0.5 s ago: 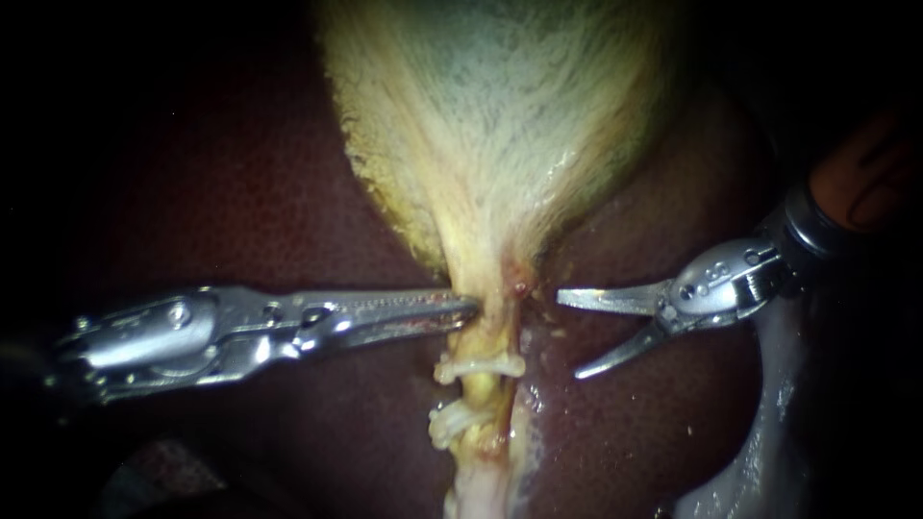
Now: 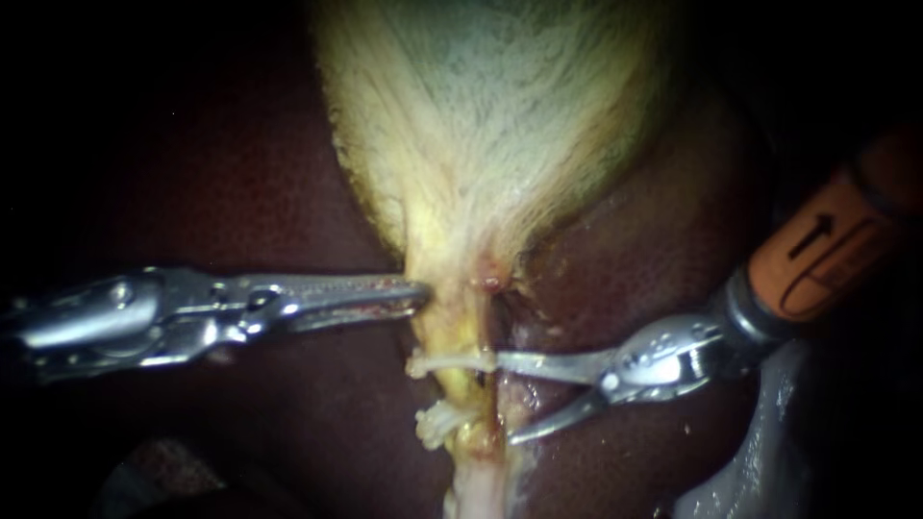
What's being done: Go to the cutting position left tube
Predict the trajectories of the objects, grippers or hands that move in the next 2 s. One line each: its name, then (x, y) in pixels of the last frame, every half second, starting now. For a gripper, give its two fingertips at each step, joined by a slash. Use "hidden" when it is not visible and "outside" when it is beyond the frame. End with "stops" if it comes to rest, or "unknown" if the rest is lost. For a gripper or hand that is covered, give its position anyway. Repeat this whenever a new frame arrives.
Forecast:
white surgical clip: (450, 362) (418, 362) (424, 381) stops
pair of white surgical clips: (450, 422) (431, 422) (436, 430) (434, 434) (432, 439)
left gripper: (430, 290)/(425, 301) (381, 290)/(376, 301) (391, 320)/(385, 332) (409, 310)/(404, 321) (428, 299)/(423, 311)
right gripper: (492, 359)/(508, 440) (446, 385)/(460, 460) (448, 356)/(450, 432) (420, 370)/(415, 442) (392, 385)/(379, 452)

